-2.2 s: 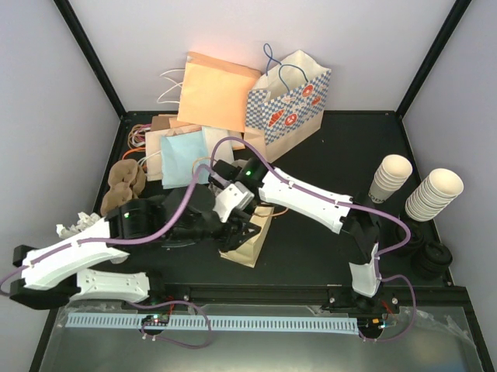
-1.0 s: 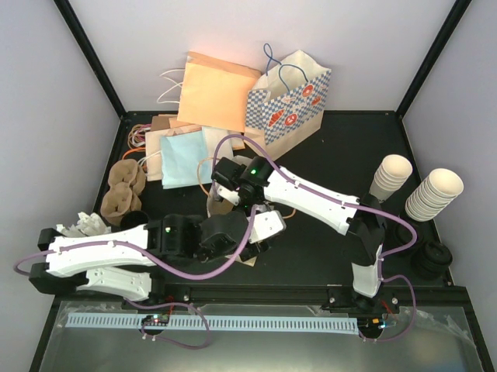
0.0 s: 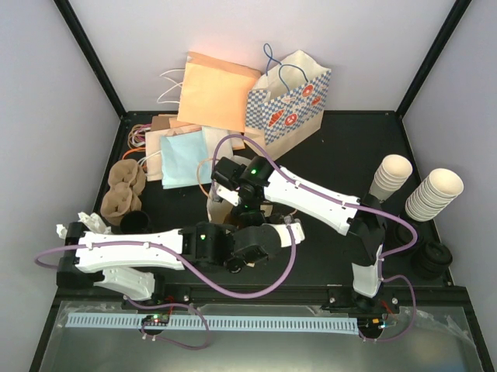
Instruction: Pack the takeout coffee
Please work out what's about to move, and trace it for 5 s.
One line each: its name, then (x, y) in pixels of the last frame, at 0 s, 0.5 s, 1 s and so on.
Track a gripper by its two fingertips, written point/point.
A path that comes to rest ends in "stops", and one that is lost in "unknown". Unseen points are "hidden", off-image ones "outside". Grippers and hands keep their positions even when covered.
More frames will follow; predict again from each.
tan paper bag with orange handles: (241, 212) (245, 215) stops
brown pulp cup carrier: (238, 213) (241, 215) (245, 219) (247, 219) hidden hidden (248, 228) stops
robot's left gripper: (279, 215)/(279, 215) (283, 220)/(283, 220) (288, 224)/(288, 224) (296, 230)/(296, 230) (303, 234)/(303, 234) (289, 216)/(297, 238) (255, 191)/(269, 217) (190, 158)/(217, 171) (200, 177)/(215, 183) (212, 176)/(212, 176) (208, 170)/(208, 171)
robot's right gripper: (244, 218)/(249, 208) (245, 218)/(249, 208) (252, 227)/(257, 217) (248, 221)/(252, 211) (247, 222)/(252, 212) (251, 230)/(256, 221) stops

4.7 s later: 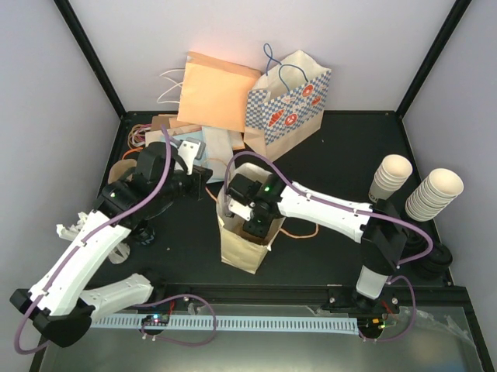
tan paper bag with orange handles: (248, 217) (246, 217) (245, 216) (245, 216) (245, 216) (245, 216) (245, 215) (245, 215) (245, 215) (246, 212) (248, 207)
robot's right gripper: (254, 232)/(258, 222) (251, 232)/(255, 222) (250, 234)/(254, 225) (252, 238)/(255, 228) (251, 239)/(255, 230) (250, 240)/(254, 231) (249, 241)/(253, 232) (248, 242)/(253, 232) (245, 247)/(255, 226) (246, 250)/(257, 225) (245, 243)/(257, 217)

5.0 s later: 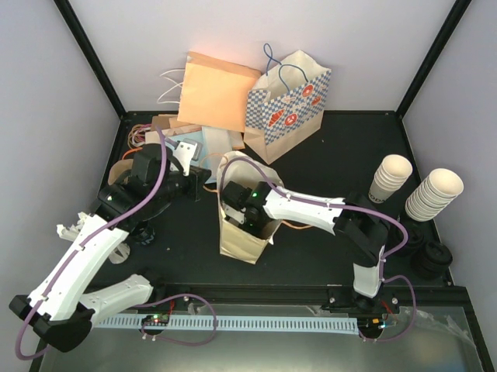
brown pulp cup carrier: hidden hidden hidden (251, 204) (253, 197) (247, 201) (242, 207) stops
robot's right gripper: (245, 243)/(257, 217) (248, 241)/(260, 215) (246, 235)/(258, 208) (243, 214)/(258, 185) (246, 194)/(266, 164) (239, 198)/(258, 168) (238, 202)/(251, 179) (239, 209)/(252, 184) (240, 205)/(249, 188) stops

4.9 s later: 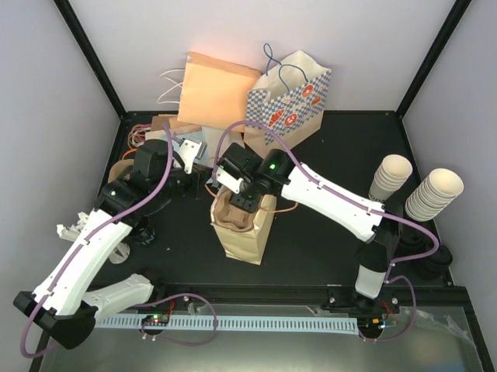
brown pulp cup carrier: (238, 206) (245, 212) (245, 212) (244, 213) (244, 214) (244, 215) hidden (241, 214) stops
robot's left gripper: (212, 171)/(212, 171) (212, 171)/(212, 171) (205, 170)/(205, 170) (204, 167)/(204, 167) (207, 166)/(207, 166) (191, 165)/(205, 173) (233, 202)/(237, 216) (264, 222)/(269, 244) (271, 211)/(278, 229) (269, 206)/(274, 219) (275, 212)/(275, 213)
robot's right gripper: (238, 203)/(245, 188) (246, 212)/(252, 197) (244, 212)/(251, 197) (248, 216)/(255, 201) (247, 220)/(253, 206) (247, 221)/(253, 206) (245, 221)/(252, 206) stops

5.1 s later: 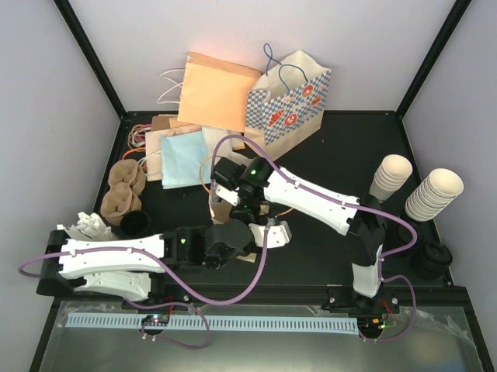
robot's left gripper: (277, 213)/(277, 214) (284, 220)/(285, 220) (290, 226)/(290, 226) (278, 222)/(282, 244) (235, 211)/(244, 234) (186, 171)/(206, 182) (186, 171)/(206, 179) (199, 175)/(202, 177) (192, 172)/(208, 179) (197, 172)/(216, 181) (204, 173)/(222, 182)
robot's right gripper: (242, 220)/(249, 205) (243, 221)/(250, 206) (240, 219)/(247, 204) (243, 224)/(249, 209) (241, 223)/(248, 208) (243, 226)/(250, 211) (245, 230)/(252, 216) (246, 234)/(252, 220) (244, 235)/(251, 221) (245, 239)/(251, 225) (244, 240)/(250, 226)

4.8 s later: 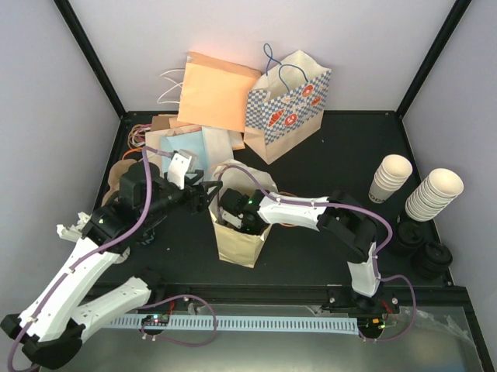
robot's left gripper: (203, 173)/(221, 183) (204, 173)/(222, 183) (205, 174)/(222, 183) (204, 173)/(222, 182) (205, 174)/(220, 182) (206, 174)/(220, 181) (206, 175)/(220, 182) (211, 179)/(211, 179) stops
robot's right gripper: (245, 240)/(251, 226) (244, 240)/(250, 226) (243, 241)/(251, 223) (243, 242)/(254, 217) (243, 239)/(255, 214) (244, 237)/(252, 220) (243, 240)/(254, 215) (243, 238)/(255, 212) (240, 222)/(252, 194) (239, 210)/(254, 181) (241, 196)/(260, 166)

